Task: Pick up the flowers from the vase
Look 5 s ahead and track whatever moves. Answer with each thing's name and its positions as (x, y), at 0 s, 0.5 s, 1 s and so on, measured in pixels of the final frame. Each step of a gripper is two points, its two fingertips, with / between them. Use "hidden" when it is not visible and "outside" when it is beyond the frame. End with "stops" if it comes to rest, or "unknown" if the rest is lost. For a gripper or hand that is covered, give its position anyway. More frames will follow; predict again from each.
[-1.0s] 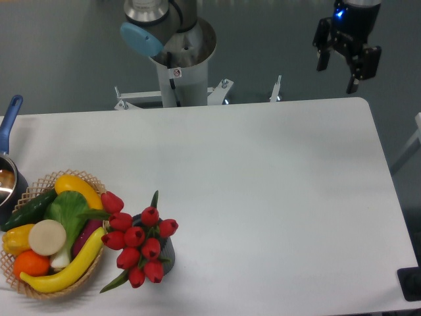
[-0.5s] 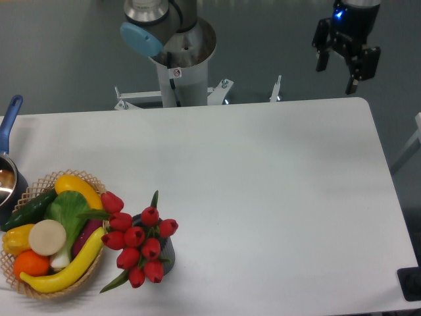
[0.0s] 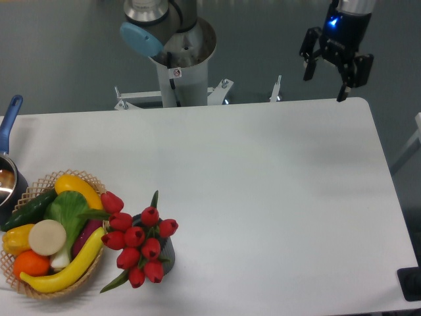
red tulip bouquet: (137, 240) (137, 240) (137, 240) (137, 240) (137, 240) (137, 240) (137, 240) (137, 240) (137, 240) (134, 240) (129, 239)
gripper: (338, 100)/(307, 81) (325, 110)/(291, 91) (293, 126)/(260, 106) (258, 166)/(226, 142) (222, 187)/(192, 158) (199, 212)/(173, 181) (183, 234)/(157, 201) (172, 237)/(148, 202) (158, 243)/(135, 208) (155, 251)/(134, 215) (148, 247)/(134, 224)

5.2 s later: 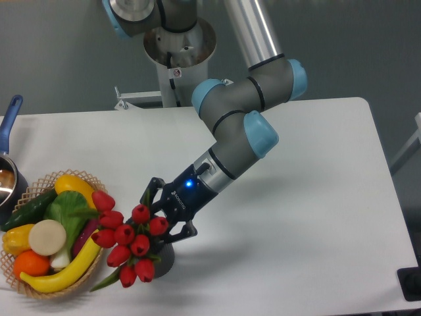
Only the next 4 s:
red tulip bouquet: (128, 238) (123, 236) (119, 235) (114, 228) (107, 217) (100, 205) (146, 192) (239, 185) (289, 180)
gripper: (146, 246)/(134, 226) (144, 241)/(135, 226) (141, 238)/(135, 228) (136, 230)/(129, 220) (129, 226)/(121, 215) (122, 213)/(112, 202) (137, 199)/(126, 187) (249, 193)/(235, 183) (295, 190)/(281, 182)

